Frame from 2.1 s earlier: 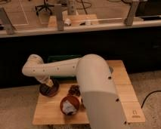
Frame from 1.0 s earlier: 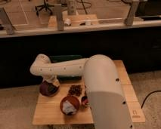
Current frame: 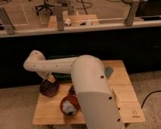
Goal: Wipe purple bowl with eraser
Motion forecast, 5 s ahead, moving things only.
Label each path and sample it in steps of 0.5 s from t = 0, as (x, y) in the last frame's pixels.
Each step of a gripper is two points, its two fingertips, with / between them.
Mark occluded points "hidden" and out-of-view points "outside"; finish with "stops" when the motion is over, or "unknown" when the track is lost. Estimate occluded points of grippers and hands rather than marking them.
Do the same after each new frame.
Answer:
purple bowl: (49, 88) (49, 88) (49, 88) (49, 88) (50, 88) (53, 89) (52, 88) stops
dark eraser: (48, 84) (45, 86) (46, 89) (50, 90) (51, 88) (52, 85) (48, 87) (48, 90) (52, 90) (56, 88) (52, 86)
robot's right gripper: (53, 82)/(48, 79) (50, 84)/(45, 81) (50, 87)/(45, 84) (55, 88)/(50, 84) (59, 85)/(55, 81) (57, 83)/(52, 79) (53, 85)/(48, 81) (53, 88)/(48, 84) (57, 89)/(52, 84) (61, 86)/(56, 82) (57, 84)/(53, 80)

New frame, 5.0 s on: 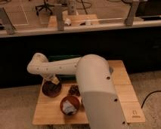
dark eraser: (52, 86) (48, 88) (48, 91) (52, 89) (56, 88) (52, 86) (48, 88) (50, 91) (54, 91) (54, 88) (51, 88)
robot's right gripper: (57, 84)/(53, 80) (53, 85)/(49, 81) (53, 88)/(48, 85) (58, 89)/(53, 85) (60, 85)/(56, 81) (56, 84)/(52, 80) (52, 86)/(48, 82) (53, 90)/(48, 86) (59, 89)/(54, 85) (60, 85)/(55, 81) (55, 86)/(51, 82)

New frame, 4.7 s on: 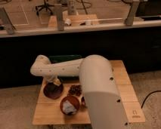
dark eraser: (53, 87) (49, 89) (52, 89) (54, 89) (57, 89) (53, 88) (49, 88) (49, 91) (52, 92) (54, 91) (55, 89)
robot's right gripper: (58, 85)/(54, 81) (54, 87)/(49, 83) (54, 90)/(49, 86) (59, 91)/(54, 87) (61, 87)/(57, 83) (57, 85)/(52, 81) (53, 86)/(48, 82) (53, 89)/(48, 85) (57, 90)/(52, 86) (61, 89)/(56, 85) (59, 87)/(55, 83)

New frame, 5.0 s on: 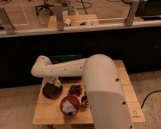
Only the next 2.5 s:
dark eraser: (55, 89) (51, 89) (49, 91) (49, 93) (51, 91) (52, 89)
robot's right gripper: (59, 87)/(55, 83) (55, 86)/(50, 83) (53, 89)/(47, 85) (55, 91)/(50, 87) (59, 89)/(54, 85) (57, 87)/(52, 83)

